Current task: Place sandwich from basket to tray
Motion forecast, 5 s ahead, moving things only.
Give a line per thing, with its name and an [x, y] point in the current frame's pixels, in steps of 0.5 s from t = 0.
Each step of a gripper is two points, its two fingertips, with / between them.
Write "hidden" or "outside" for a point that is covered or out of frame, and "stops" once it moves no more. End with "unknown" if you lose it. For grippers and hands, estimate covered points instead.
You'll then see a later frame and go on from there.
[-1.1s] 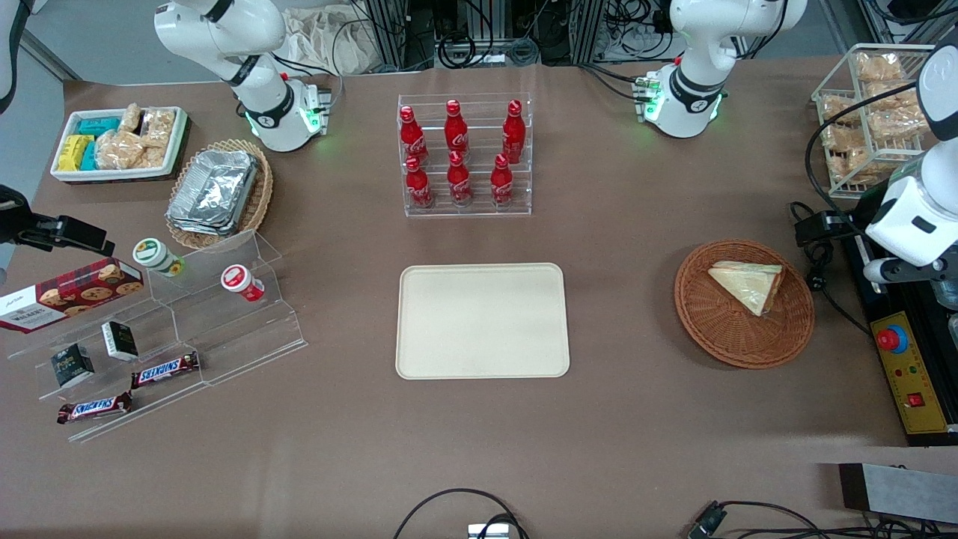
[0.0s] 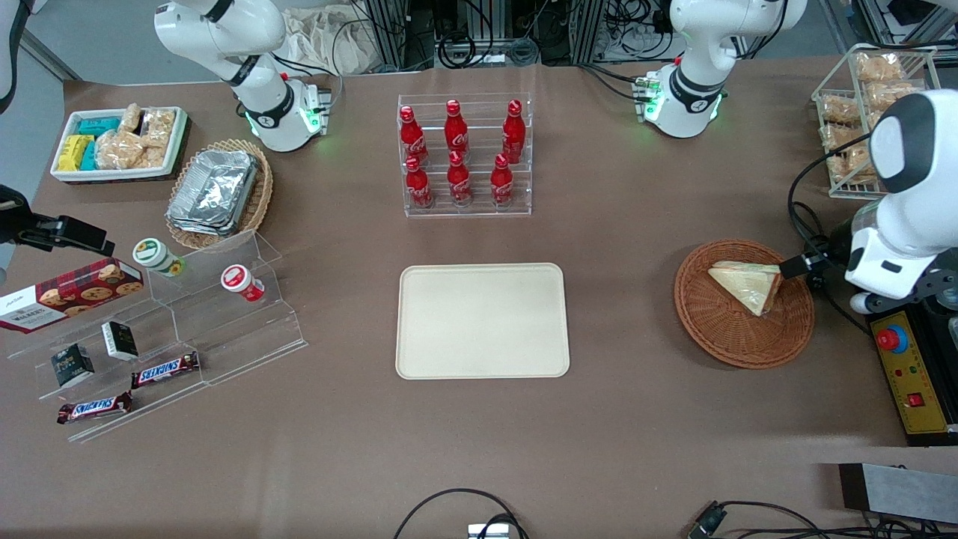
triangular wrapped sandwich: [750, 284] [750, 284] [750, 284] [748, 284] [746, 283] [764, 281] [688, 274] [622, 285] [572, 296] hidden hidden
gripper: [785, 272]/[833, 254] [767, 292]/[802, 268] [761, 288]/[792, 263] [747, 300]/[773, 273] [748, 289]/[763, 276] [773, 286]/[783, 278] [698, 277]/[708, 274] [594, 286]/[604, 285] [563, 305]/[571, 305] [552, 308]/[560, 308] [536, 317]/[570, 314]

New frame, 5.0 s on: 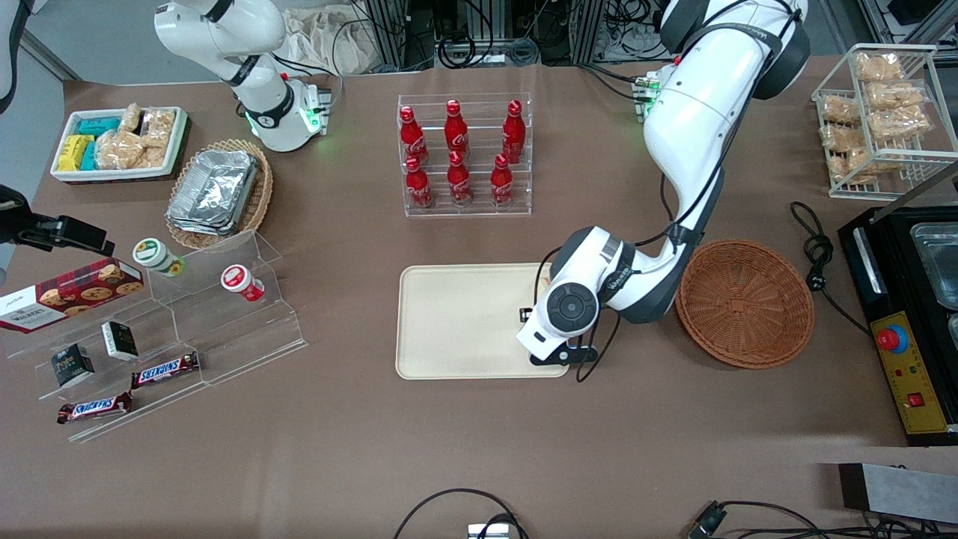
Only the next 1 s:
gripper: [537, 316]/[570, 313] [560, 309]/[606, 303] [657, 265]/[705, 254]

